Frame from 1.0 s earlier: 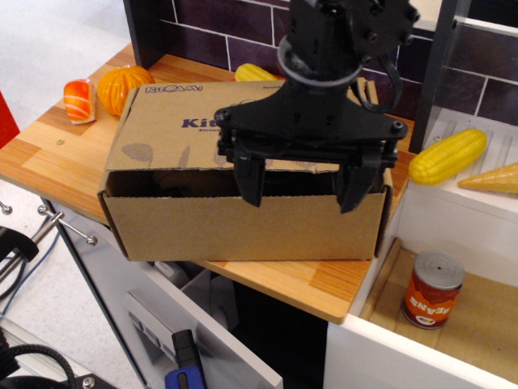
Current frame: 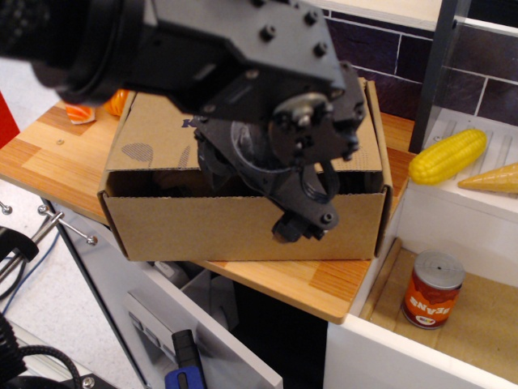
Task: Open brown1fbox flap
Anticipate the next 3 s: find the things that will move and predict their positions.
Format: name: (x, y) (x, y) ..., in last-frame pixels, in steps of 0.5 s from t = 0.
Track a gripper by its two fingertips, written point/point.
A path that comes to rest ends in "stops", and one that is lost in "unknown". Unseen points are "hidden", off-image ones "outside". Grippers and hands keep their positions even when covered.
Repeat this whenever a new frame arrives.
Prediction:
brown cardboard box flap: (245, 126) (245, 126) (245, 126) (246, 112) (246, 98) (243, 74) (237, 41)
black robot gripper: (217, 190)/(279, 238) (216, 175)/(273, 229) (213, 155)/(265, 210) (216, 117)/(263, 177) (219, 79)/(261, 143) (217, 30)/(243, 95) (186, 0)/(189, 34)

